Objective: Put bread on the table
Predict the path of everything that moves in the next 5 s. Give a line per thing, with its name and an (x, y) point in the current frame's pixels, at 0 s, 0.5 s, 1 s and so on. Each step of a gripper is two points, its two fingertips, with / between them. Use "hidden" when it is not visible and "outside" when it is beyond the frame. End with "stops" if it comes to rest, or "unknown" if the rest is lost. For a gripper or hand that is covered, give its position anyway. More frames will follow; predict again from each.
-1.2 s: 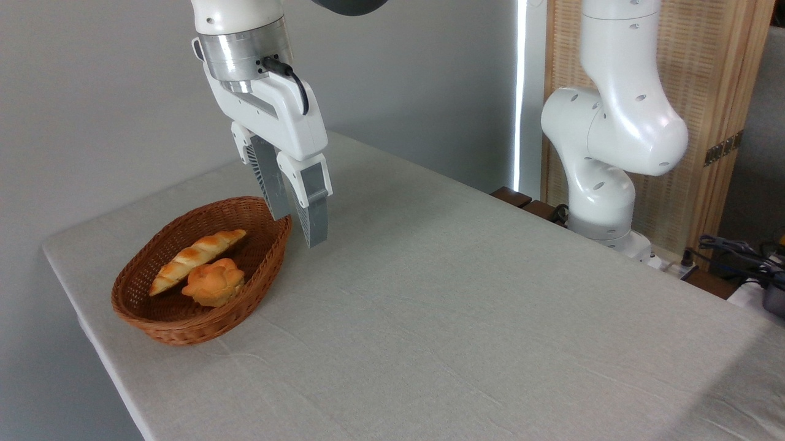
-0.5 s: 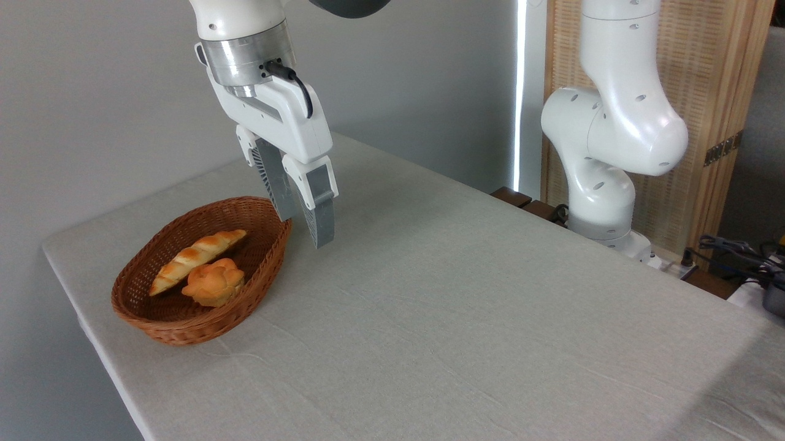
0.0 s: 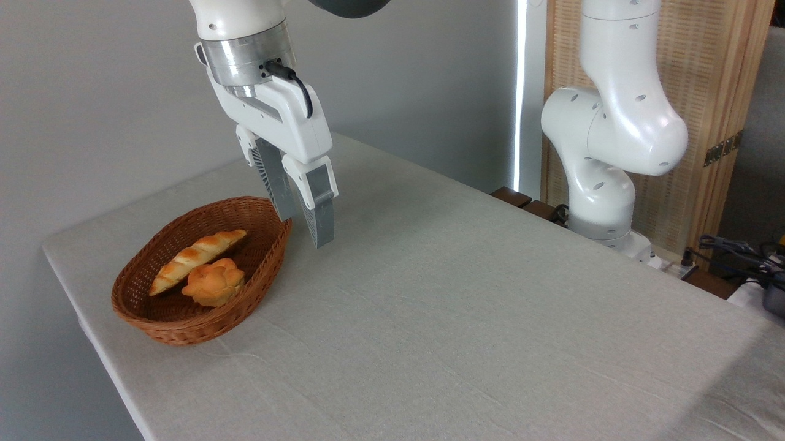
robot gripper: (288, 218)/(324, 245) (290, 219)/(325, 246) (290, 219)/(325, 246) (290, 219)/(325, 246) (290, 219)/(325, 246) (274, 209)/(310, 234) (217, 209)/(254, 233) (189, 218)/(226, 242) (186, 232)/(222, 256) (187, 238)/(219, 259) (188, 241)/(215, 260)

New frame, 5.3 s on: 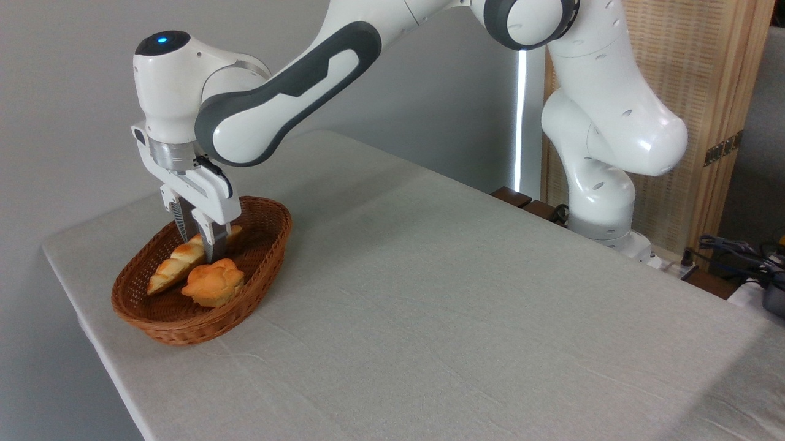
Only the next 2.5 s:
long braided bread loaf: (193, 258) (185, 243) (229, 236) (324, 299) (339, 310) (352, 329)
robot gripper: (189, 243)/(212, 261) (183, 225)/(205, 244) (224, 214)/(251, 234) (319, 276)/(345, 296) (326, 287)/(353, 304) (286, 224)/(324, 246)

